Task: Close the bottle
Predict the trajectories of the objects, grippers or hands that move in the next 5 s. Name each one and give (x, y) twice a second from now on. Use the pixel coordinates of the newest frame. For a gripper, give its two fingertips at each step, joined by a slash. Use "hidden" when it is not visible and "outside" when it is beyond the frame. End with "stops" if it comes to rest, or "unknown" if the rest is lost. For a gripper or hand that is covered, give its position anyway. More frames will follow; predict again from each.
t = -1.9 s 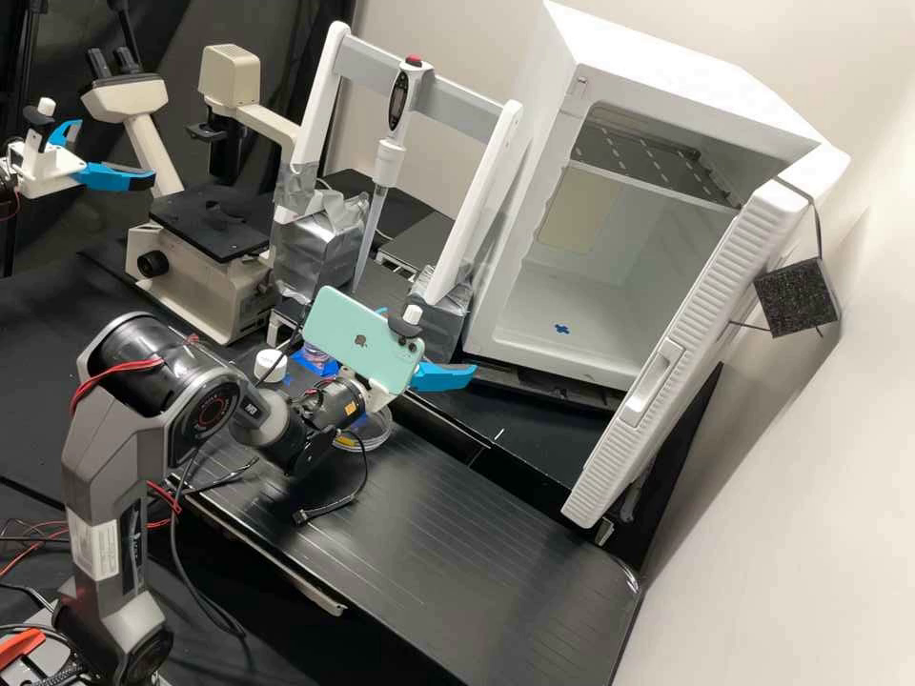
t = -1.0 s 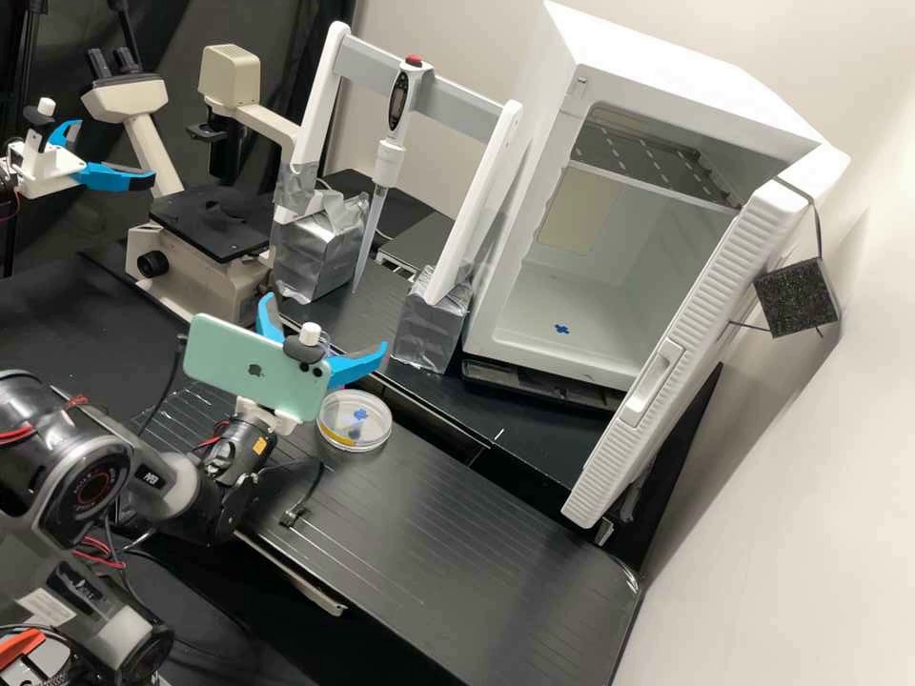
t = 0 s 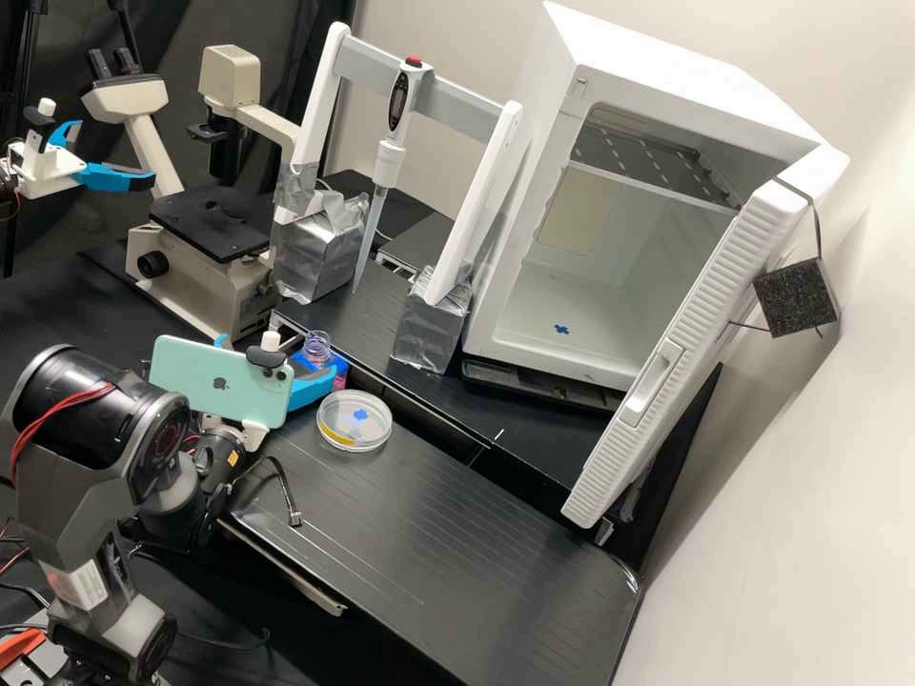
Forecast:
white bottle cap: hidden hidden hidden hidden hidden (299, 323) (317, 303) (318, 316) (321, 325) stops
robot's right gripper: (292, 351)/(276, 347) (293, 352)/(277, 347) (294, 352)/(278, 347) (294, 348)/(278, 343) (293, 347)/(277, 342) (306, 315)/(290, 310) (336, 295)/(320, 289) (332, 311)/(317, 306) (337, 320)/(322, 315) stops

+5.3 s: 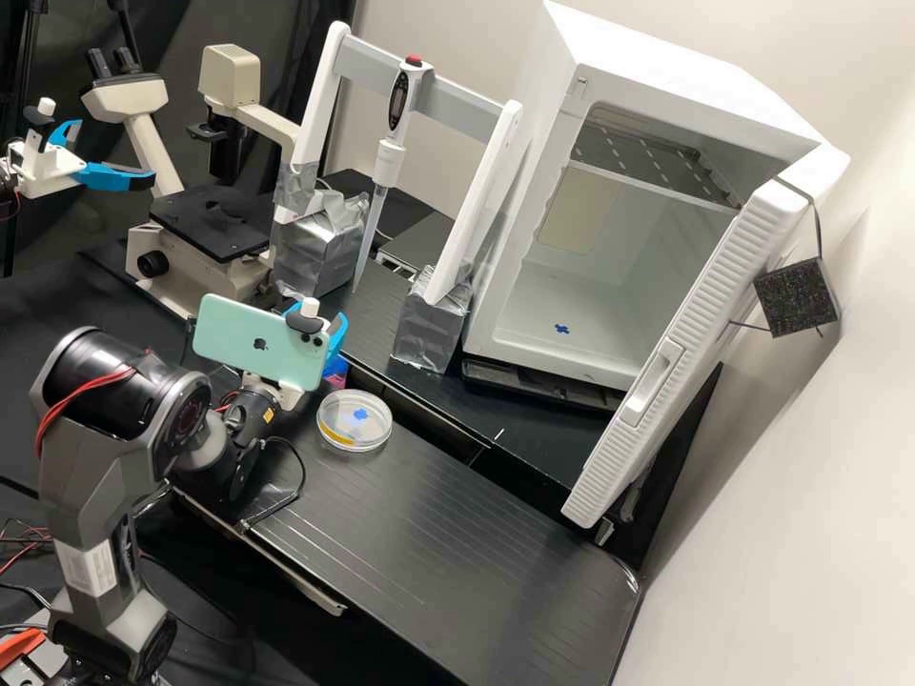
robot's right gripper: (333, 316)/(318, 310) (320, 312)/(304, 307) (334, 316)/(319, 311) (315, 313)/(299, 308) (329, 317)/(314, 312) (326, 322)/(311, 317) (325, 328)/(309, 323) (331, 316)/(316, 311) (330, 310)/(314, 305) (332, 319)/(317, 313) (319, 317)/(304, 312)

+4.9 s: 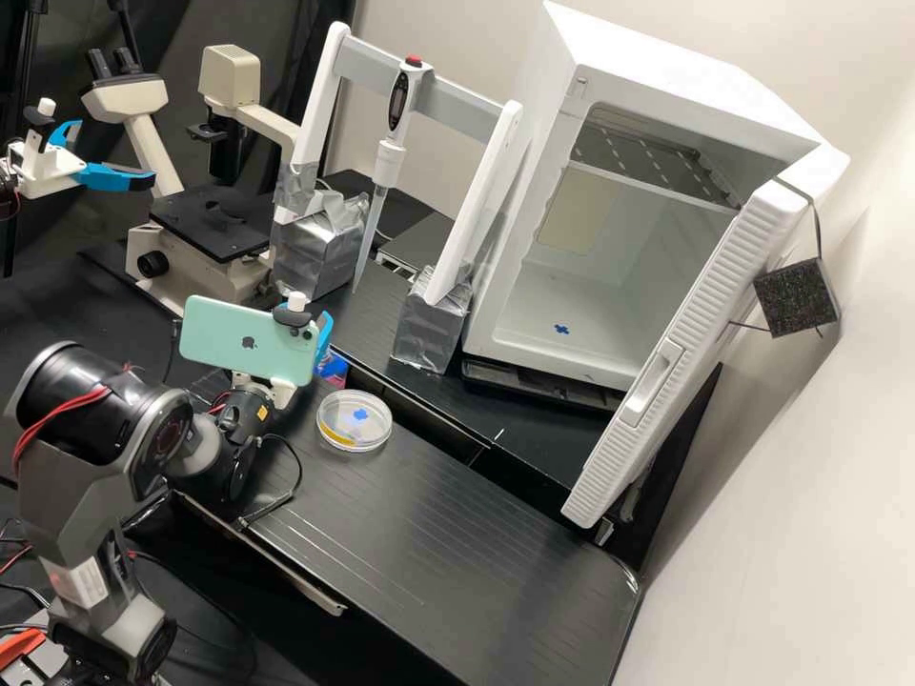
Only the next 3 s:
white bottle cap: (309, 324) (322, 323) (323, 324) (323, 324) hidden hidden (320, 339)
robot's right gripper: (318, 317)/(302, 312) (337, 318)/(322, 314) (334, 321)/(318, 316) (374, 343)/(262, 307) (371, 350)/(259, 314) (368, 354)/(251, 314) (391, 363)/(274, 308)

